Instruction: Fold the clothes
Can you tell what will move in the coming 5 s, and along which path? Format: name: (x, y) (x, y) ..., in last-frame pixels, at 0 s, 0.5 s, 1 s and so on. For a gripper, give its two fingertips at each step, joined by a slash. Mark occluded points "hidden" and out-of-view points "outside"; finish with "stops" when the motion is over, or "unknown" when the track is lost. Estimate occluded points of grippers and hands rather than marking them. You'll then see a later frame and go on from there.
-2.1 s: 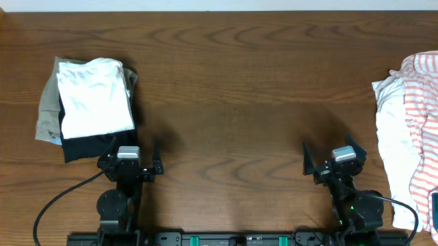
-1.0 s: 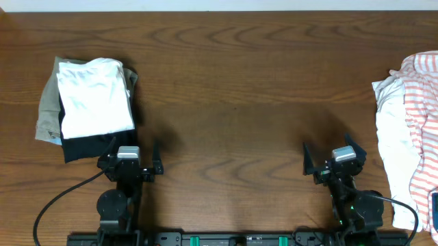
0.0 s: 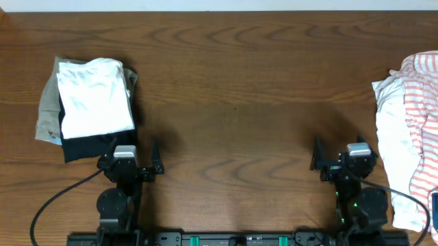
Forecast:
white t-shirt: (401, 147) (401, 147) (401, 147) (401, 147) (371, 132) (297, 95) (271, 89) (256, 90) (248, 91) (250, 90) (257, 86)
pink and white striped shirt: (423, 133) (423, 133) (423, 133) (423, 133) (420, 132) (413, 128) stops
robot's left gripper: (117, 139)/(154, 138) (116, 124)/(153, 123) (132, 114)/(167, 115) (133, 114)/(167, 115) (133, 114)/(167, 115) (133, 114)/(167, 115) (133, 110)/(167, 111) stops
robot's right gripper: (318, 137)/(356, 135) (338, 111)/(378, 113) (364, 81)/(403, 87) (375, 97)/(397, 100) (383, 102)/(383, 102) (293, 61)/(293, 61) (313, 81)/(334, 71) (325, 99)/(342, 96) (318, 131)/(342, 132) (320, 128)/(321, 128) (382, 87)/(382, 87)

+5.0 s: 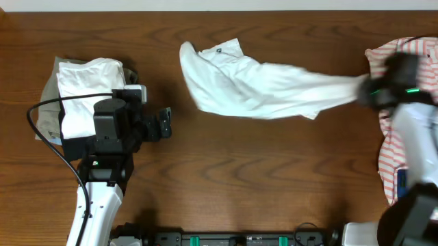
white t-shirt: (257, 86) (313, 86) (307, 94) (255, 110) (256, 109) (256, 109) (256, 109) (256, 109) (256, 109) (246, 96) (208, 89)
robot's left gripper: (136, 109)/(169, 109) (136, 109)/(169, 108) (135, 108)/(169, 107) (136, 109)/(169, 108) (176, 117)/(207, 126) (205, 123)/(228, 144) (214, 118)/(235, 142) (214, 116)/(230, 134) (221, 119)/(223, 122) (186, 47)/(186, 47) (129, 66)/(164, 68)
robot's right gripper: (382, 87)/(382, 87) (433, 69)/(433, 69) (256, 66)/(256, 66) (227, 95)/(242, 82) (299, 79)/(321, 77) (333, 86)/(354, 91) (333, 86)/(355, 90) (333, 86)/(354, 91) (333, 86)/(354, 91) (333, 88)/(354, 93) (331, 90)/(353, 94)

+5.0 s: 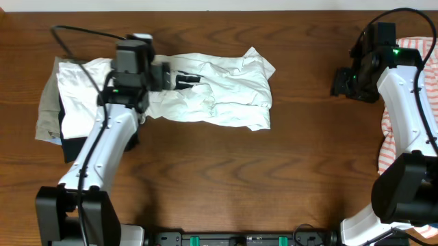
white t-shirt: (208, 89) (208, 89) (208, 89) (208, 89) (209, 68) (206, 69) (203, 67) (200, 66) (208, 63) (242, 59) (239, 81)
robot's left gripper: (129, 66)/(164, 68) (156, 85)/(187, 92) (163, 91)/(191, 97) (178, 85)/(179, 85) (155, 33)/(156, 33) (152, 22)/(153, 22) (152, 21)/(153, 21) (151, 20)/(152, 20) (150, 21)/(151, 22) (155, 23)/(156, 23) (160, 47)/(161, 47)
robot's right gripper: (331, 90)/(353, 94) (326, 90)/(347, 94) (326, 91)/(347, 95) (328, 91)/(344, 94) (283, 98)/(300, 94) (240, 125)/(254, 111) (232, 128)/(243, 115) (233, 120)/(239, 114) (247, 114)/(247, 114) (376, 29)/(376, 29) (355, 96)/(356, 96)

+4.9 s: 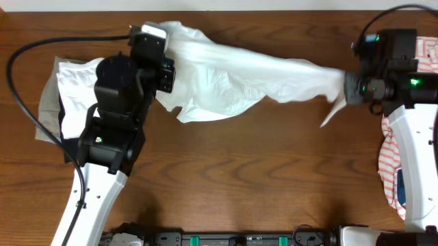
white t-shirt: (236, 77) (237, 86) (235, 93) (233, 99) (233, 100) (233, 100) (233, 100) (233, 100) (222, 94) (214, 89) (237, 101)
robot's left gripper: (159, 40)/(160, 40) (138, 48)/(139, 48) (133, 56)/(134, 57) (133, 56)/(134, 57) (133, 56)/(134, 57) (134, 56)/(135, 57) (134, 56)/(135, 57) (134, 56)/(135, 56) (137, 52)/(138, 52) (121, 58)/(122, 58) (111, 57)/(112, 57)
robot's right gripper: (357, 87)/(357, 87) (364, 101)/(366, 101) (316, 121)/(318, 120) (275, 164)/(278, 161) (272, 168)/(282, 157) (271, 158)/(281, 147) (271, 158)/(283, 147) (276, 155)/(276, 155) (277, 106)/(277, 106) (355, 46)/(355, 46) (409, 40)/(409, 40)

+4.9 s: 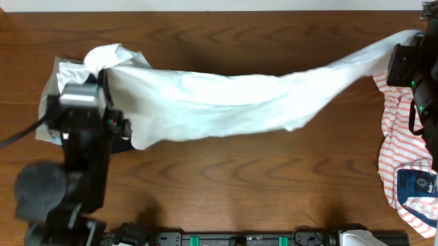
white t-shirt: (233, 98) (253, 113) (265, 46) (275, 32) (266, 70) (260, 93) (260, 90) stops
robot's left gripper: (100, 64)/(101, 65) (163, 30)/(164, 30) outside (174, 49)/(174, 49) (177, 98)/(178, 98) (180, 110)/(180, 111) (177, 89)/(178, 89) (177, 81)/(179, 81) (176, 77)/(179, 78) (177, 97)/(180, 98) (172, 130)/(178, 132)
robot's right gripper: (417, 37)/(417, 37) (349, 49)/(349, 49) outside (383, 63)/(383, 63) (365, 106)/(365, 106) (361, 109)/(361, 109) (361, 97)/(361, 97) (364, 99)/(367, 100) (363, 100)/(366, 101) (358, 117)/(361, 117) (357, 119)/(360, 119)

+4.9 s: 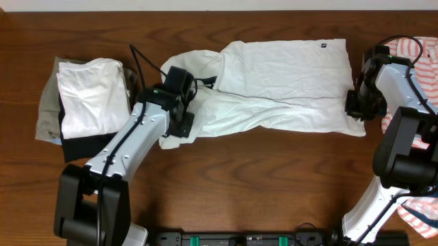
robot's left gripper: (173, 125)/(179, 127) (168, 126)/(182, 130) (175, 127)/(180, 128) (132, 111)/(132, 111) (134, 112)/(152, 113) (156, 125)/(174, 126) stops
robot's right gripper: (357, 119)/(360, 119) (357, 120)/(360, 120) (357, 120)/(360, 121) (357, 121)/(360, 121) (355, 121)/(357, 121) (329, 121)/(341, 123) (333, 112)/(346, 114) (333, 103)/(345, 107) (336, 96)/(348, 102) (342, 95)/(357, 100) (347, 96)/(347, 96)

